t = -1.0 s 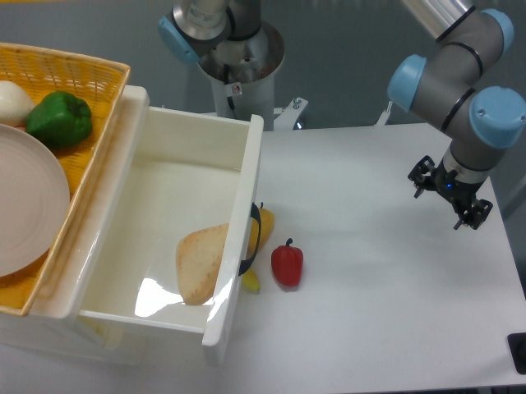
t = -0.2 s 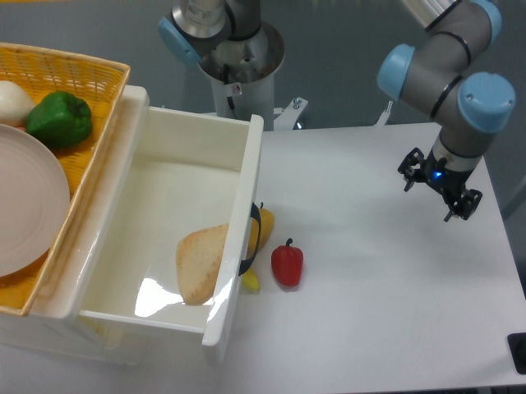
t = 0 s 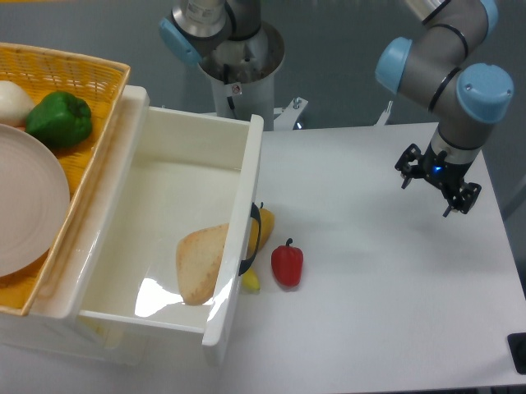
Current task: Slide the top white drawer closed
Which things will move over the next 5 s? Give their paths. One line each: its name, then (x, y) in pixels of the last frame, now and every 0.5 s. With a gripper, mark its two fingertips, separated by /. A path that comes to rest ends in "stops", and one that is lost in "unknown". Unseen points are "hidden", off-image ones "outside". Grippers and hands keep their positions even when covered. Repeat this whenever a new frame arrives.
white drawer with black handle: (176, 227) (176, 227) (176, 227) (176, 227) (176, 227) (176, 227) (176, 227) (176, 227) (169, 227) (160, 226) (149, 225)
slice of bread: (202, 263) (202, 263) (202, 263) (202, 263) (202, 263) (202, 263) (202, 263) (202, 263) (191, 261) (177, 259) (156, 257)
gripper: (445, 210)/(407, 184) (431, 212)/(395, 192) (384, 222)/(381, 220) (348, 243)/(345, 242) (321, 246)/(318, 245) (292, 239)/(288, 237) (279, 239)/(276, 238) (262, 241)/(259, 240) (252, 241)/(249, 239) (235, 239)/(232, 238) (215, 238)/(212, 236)

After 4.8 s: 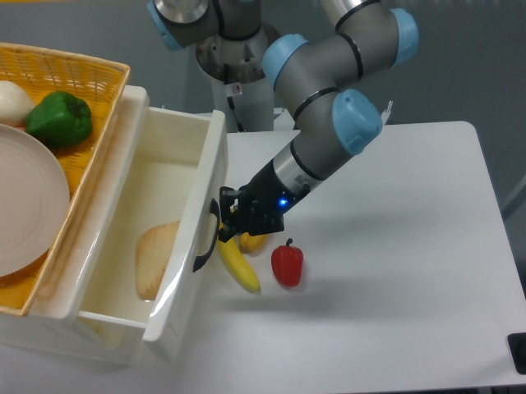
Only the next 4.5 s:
white drawer with black handle: (152, 225) (143, 224) (133, 222) (124, 221) (115, 219) (111, 218) stops
slice of bread: (161, 258) (145, 255) (126, 253) hidden hidden hidden hidden hidden hidden hidden
gripper: (222, 238)/(218, 237) (206, 237)/(202, 235) (185, 233)/(181, 231) (165, 231)/(161, 230) (149, 229)/(145, 227) (177, 235)/(168, 232) (272, 237)/(256, 232) (372, 215)/(343, 207) (445, 205)/(397, 193) (486, 206)/(442, 187)

